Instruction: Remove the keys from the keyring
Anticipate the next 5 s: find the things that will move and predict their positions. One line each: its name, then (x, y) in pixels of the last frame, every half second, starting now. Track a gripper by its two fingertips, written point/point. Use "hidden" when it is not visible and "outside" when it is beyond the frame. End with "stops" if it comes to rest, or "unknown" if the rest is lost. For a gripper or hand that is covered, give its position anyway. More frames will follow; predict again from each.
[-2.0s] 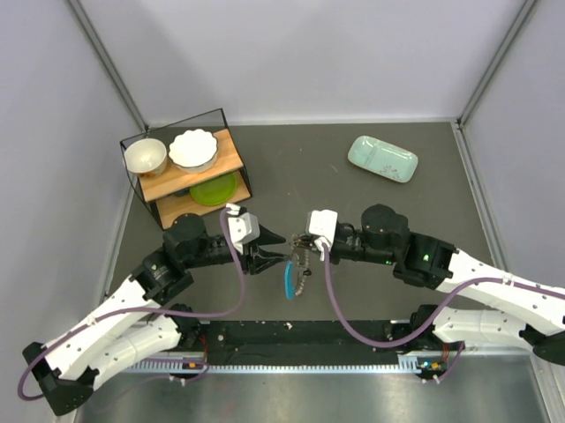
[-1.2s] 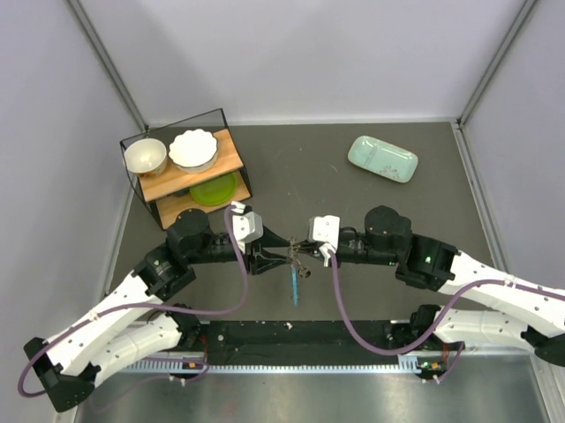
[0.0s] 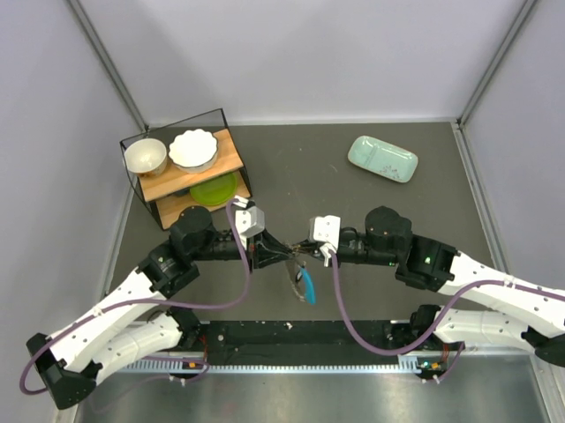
large keyring with blue handle: (300, 275) (299, 274) (296, 270) (293, 268) (289, 267) (287, 261) (290, 267) (287, 271) (285, 268) (283, 264) (280, 259)
key with yellow tag: (297, 248) (297, 248) (296, 246) (295, 245) (294, 243) (292, 243) (292, 251) (294, 255) (291, 254) (287, 253) (283, 251)
robot's left gripper: (294, 255)/(294, 255) (295, 256)/(295, 256) (294, 256)/(294, 256) (293, 256)/(293, 256) (286, 245)/(286, 245) (283, 241)/(283, 241) (285, 246)/(285, 246) (285, 251)/(285, 251) (286, 249)/(286, 249) (284, 246)/(284, 246) (278, 235)/(278, 235)
robot's right gripper: (293, 247)/(293, 247) (295, 246)/(295, 246) (295, 244)/(295, 244) (295, 243)/(295, 243) (291, 241)/(291, 241) (295, 246)/(297, 237) (301, 245)/(303, 236) (294, 260)/(295, 246) (292, 251)/(292, 248) (292, 249)/(292, 249) (284, 243)/(284, 243)

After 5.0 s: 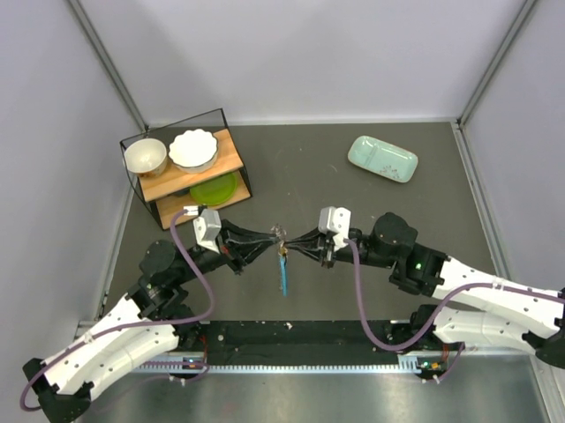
large keyring with blue handle: (282, 260) (277, 258) (277, 263) (279, 265) (283, 265) (284, 265) (281, 268) (284, 266) (293, 262) (291, 275) (290, 285)
key with yellow tag: (283, 251) (282, 249) (285, 251) (284, 253) (284, 253) (284, 255) (284, 258) (288, 257) (298, 255) (298, 267) (297, 274)
robot's left gripper: (278, 236)/(278, 236) (277, 233)/(277, 233) (277, 239)/(277, 239) (280, 246)/(280, 246) (280, 245)/(280, 245) (280, 247)/(280, 247) (280, 248)/(280, 248) (273, 237)/(277, 247) (272, 242)/(276, 257) (284, 253)/(286, 264) (289, 259)/(289, 268)
robot's right gripper: (284, 244)/(284, 244) (279, 241)/(279, 241) (290, 247)/(292, 239) (289, 252)/(289, 246) (284, 252)/(285, 247) (287, 246)/(288, 240) (284, 249)/(284, 244) (286, 246)/(286, 246) (297, 246)/(297, 246) (299, 265)/(299, 265) (293, 263)/(293, 263)

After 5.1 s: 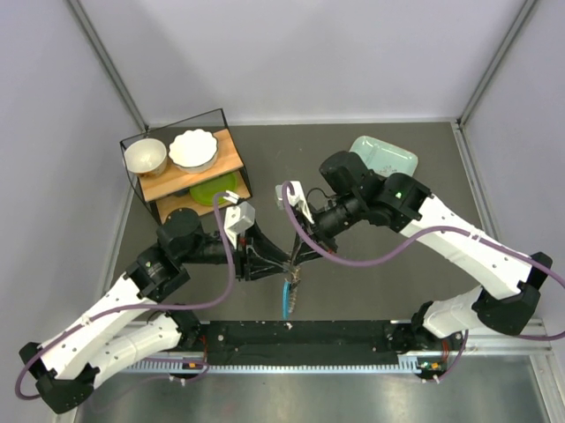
large keyring with blue handle: (290, 286) (286, 286) (288, 291) (284, 281) (276, 266) (272, 262) (266, 259) (261, 253) (255, 250) (257, 248) (260, 247)
key with yellow tag: (296, 274) (294, 275) (295, 275) (290, 263) (283, 250) (279, 244) (273, 243) (266, 241) (261, 240) (263, 236) (267, 234)
robot's left gripper: (289, 259)/(290, 268) (290, 263)/(290, 271) (290, 265)/(290, 265) (283, 255)/(283, 255) (276, 245)/(276, 245) (273, 241)/(273, 241) (267, 233)/(267, 233) (262, 226)/(262, 226) (258, 224)/(258, 224) stops
robot's right gripper: (292, 263)/(292, 263) (290, 264)/(290, 264) (292, 264)/(292, 263) (296, 250)/(298, 239) (286, 249)/(287, 235) (280, 250)/(280, 237) (275, 244)/(275, 244) (269, 246)/(269, 246) (264, 244)/(264, 244) (266, 239)/(266, 239) (269, 240)/(271, 236)

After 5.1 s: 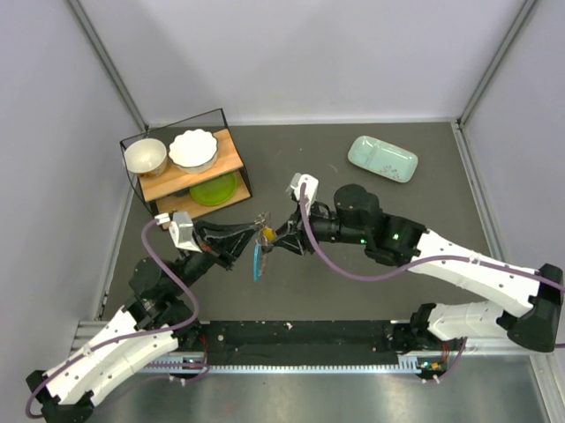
large keyring with blue handle: (260, 247) (267, 258) (267, 260) (269, 260) (272, 263) (277, 270) (283, 283) (281, 286) (284, 288) stops
key with yellow tag: (268, 234) (276, 246) (276, 251) (275, 253) (277, 255) (284, 263) (295, 276) (295, 282) stops
robot's left gripper: (259, 224)/(259, 224) (268, 234)/(268, 234) (269, 237)/(269, 237) (269, 238)/(269, 238) (268, 237)/(268, 237) (245, 228)/(253, 245) (273, 249)/(275, 264) (286, 266)/(285, 277) (288, 262)/(286, 275) (292, 266)/(289, 279) (290, 277)/(290, 277)
robot's right gripper: (273, 241)/(276, 233) (277, 236)/(278, 224) (274, 244)/(274, 233) (272, 245)/(272, 236) (271, 241)/(271, 241) (282, 250)/(282, 250) (292, 269)/(292, 269) (292, 274)/(292, 274) stops

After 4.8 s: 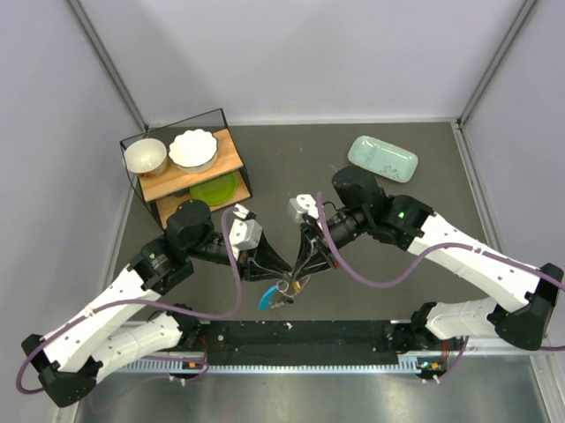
large keyring with blue handle: (283, 287) (291, 297) (289, 281) (287, 276) (283, 267) (278, 257) (272, 255) (263, 251) (260, 247) (264, 252) (266, 255)
key with yellow tag: (296, 286) (297, 281) (298, 268) (294, 266) (289, 259) (283, 250) (276, 248) (267, 246) (262, 241) (266, 240) (267, 240)
robot's left gripper: (291, 271)/(290, 276) (291, 273)/(291, 273) (291, 260)/(291, 260) (290, 257)/(290, 257) (283, 243)/(283, 243) (278, 231)/(278, 231) (273, 228)/(273, 228) (269, 226)/(269, 226) (263, 222)/(263, 222) stops
robot's right gripper: (292, 277)/(292, 277) (293, 273)/(293, 273) (293, 262)/(292, 257) (295, 260)/(295, 259) (291, 253)/(291, 253) (286, 245)/(286, 245) (278, 246)/(278, 246) (270, 244)/(270, 244) (266, 242)/(266, 241) (279, 235)/(281, 228) (271, 229)/(272, 224)

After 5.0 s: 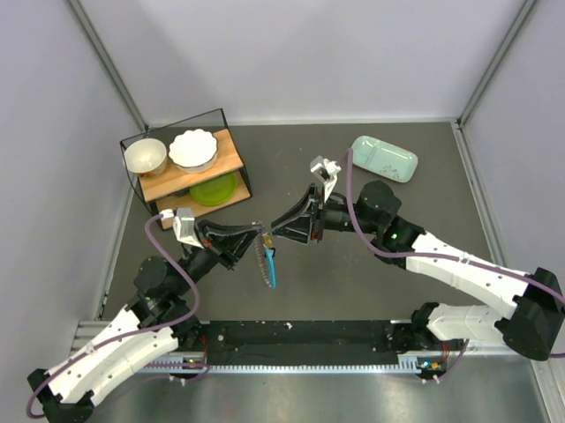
large keyring with blue handle: (266, 255) (268, 252) (268, 251) (273, 258) (279, 263) (285, 275) (287, 277) (285, 277) (289, 270) (251, 247) (217, 248)
key with yellow tag: (267, 240) (267, 239) (268, 240) (274, 245) (284, 254) (290, 265) (292, 271) (294, 281) (281, 262) (276, 259) (273, 261)
robot's left gripper: (262, 226)/(262, 226) (260, 224)/(260, 224) (260, 224)/(260, 224) (259, 226)/(263, 232) (266, 229)/(273, 243) (280, 242)/(283, 255) (287, 256)/(288, 264) (288, 260)/(288, 260) (289, 250)/(289, 250) (251, 228)/(251, 228) (209, 224)/(209, 224)
robot's right gripper: (271, 230)/(272, 224) (269, 232)/(269, 226) (264, 229)/(264, 229) (271, 234)/(271, 234) (285, 245)/(285, 245) (289, 257)/(289, 257) (290, 260)/(290, 260) (290, 259)/(290, 257) (300, 237)/(302, 229) (306, 234)/(313, 231) (270, 254)/(280, 252)

